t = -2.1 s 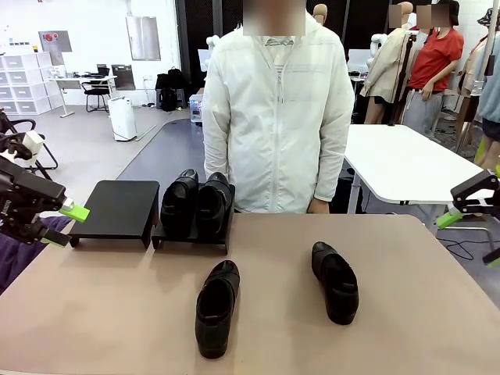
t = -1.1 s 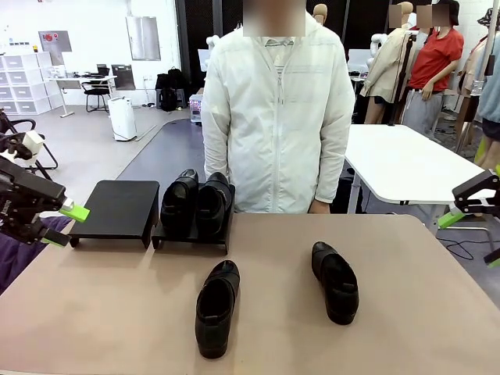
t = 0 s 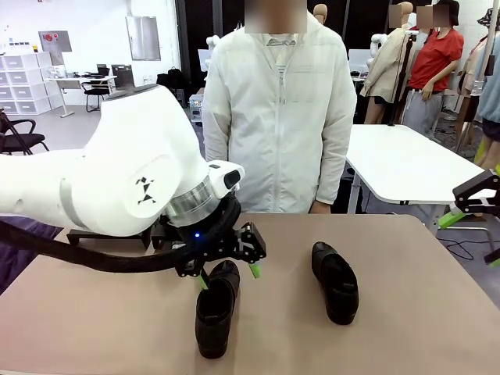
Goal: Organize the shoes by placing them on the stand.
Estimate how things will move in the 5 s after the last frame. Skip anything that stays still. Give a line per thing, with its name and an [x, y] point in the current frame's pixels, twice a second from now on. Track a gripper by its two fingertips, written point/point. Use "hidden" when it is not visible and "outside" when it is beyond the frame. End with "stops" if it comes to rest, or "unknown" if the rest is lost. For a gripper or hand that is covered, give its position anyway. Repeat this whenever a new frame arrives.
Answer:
black leather shoe: [216, 309] [216, 309] [216, 309] [216, 309] [216, 309] [217, 309] [218, 307] [209, 296] [146, 270] [45, 241] [40, 248]
robot's left gripper: [255, 274]/[210, 283] [246, 278]/[201, 286] [255, 288]/[213, 289] [261, 303]/[219, 303] [256, 307]/[216, 306] [251, 309]/[223, 308] [241, 311]/[233, 311] [235, 300]/[234, 300] [166, 273]/[164, 273] [55, 245]/[53, 245] [43, 251]/[41, 251]

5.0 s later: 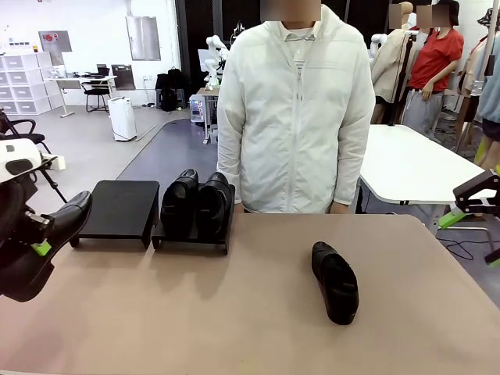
black leather shoe: [40, 248] [50, 232] [73, 205] [91, 189] [89, 193] [90, 197] [92, 202] stops
robot's left gripper: [43, 251]/[41, 251] [47, 249]/[45, 249] [89, 196]/[88, 196] [100, 189]/[99, 189] [98, 199]/[96, 198] [98, 200]/[97, 199] [106, 198]/[90, 196] [118, 197]/[89, 194] [77, 171]/[57, 170] [8, 196]/[24, 201] [20, 225]/[36, 230]

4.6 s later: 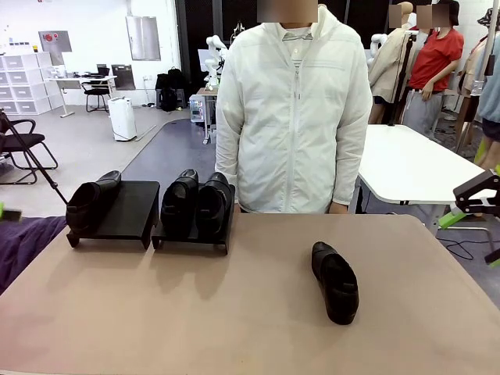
robot's left gripper: [4, 211]/[22, 216] [12, 221]/[29, 225] [7, 219]/[24, 223] stops
robot's right gripper: [485, 263]/[442, 226] [485, 263]/[442, 226] [485, 263]/[442, 226] [485, 263]/[442, 226] [425, 274]/[377, 257] [351, 272]/[311, 276] [345, 271]/[306, 273] [341, 287]/[305, 287] [335, 291]/[308, 290] [327, 293]/[319, 293] [325, 291]/[323, 290]

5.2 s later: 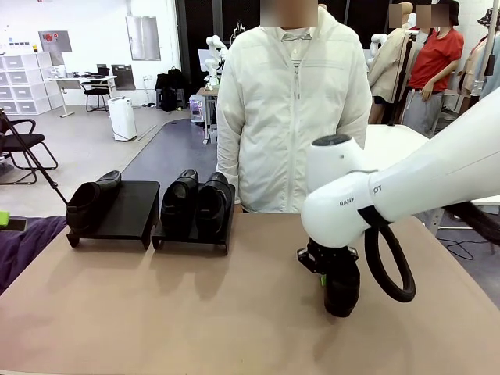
black leather shoe: [340, 273] [355, 243] [352, 248] [241, 284] [224, 298] [223, 304] [222, 309] stops
robot's right gripper: [326, 284]/[325, 284] [340, 253]/[338, 253] [337, 258]/[335, 258] [229, 289]/[227, 289] [208, 306]/[207, 306] [211, 312]/[208, 311] [213, 298]/[191, 296] [283, 235]/[243, 219] [410, 236]/[380, 200] [432, 227]/[402, 190] [432, 226]/[403, 189]

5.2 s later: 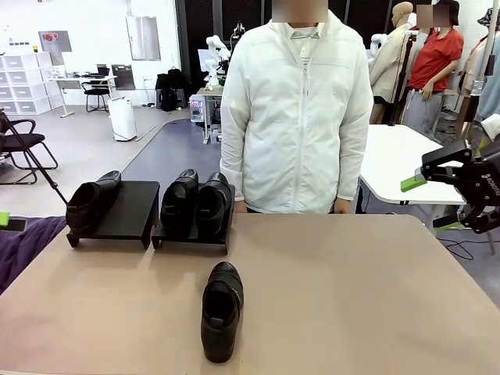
black leather shoe: [222, 312] [222, 312] [222, 312] [222, 312] [222, 312] [222, 312] [222, 312] [222, 312] [222, 311] [224, 312] [198, 298]
robot's left gripper: [8, 220]/[25, 224] [8, 220]/[25, 224] [94, 250]/[88, 253] [207, 307]/[177, 311] [193, 300]/[166, 303] [218, 305]/[183, 311] [226, 309]/[190, 317] [225, 305]/[191, 316] [215, 308]/[197, 314] [208, 312]/[206, 313] [198, 299]/[196, 299]

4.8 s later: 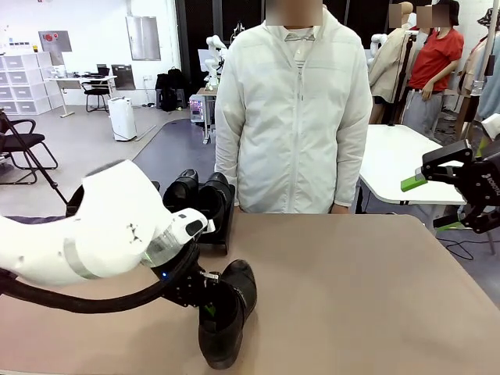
black leather shoe: [227, 314] [154, 273] [80, 233] [94, 233] [106, 202] [131, 174] [132, 184] [132, 194] [132, 200] stops
robot's left gripper: [211, 311]/[210, 312] [138, 257]/[136, 258] [64, 235]/[62, 235] [77, 235]/[75, 236] [92, 204]/[90, 204] [120, 180]/[118, 180] [121, 191]/[120, 191] [121, 196]/[120, 197] [126, 194]/[114, 197] [130, 182]/[105, 188] [119, 178]/[94, 188]

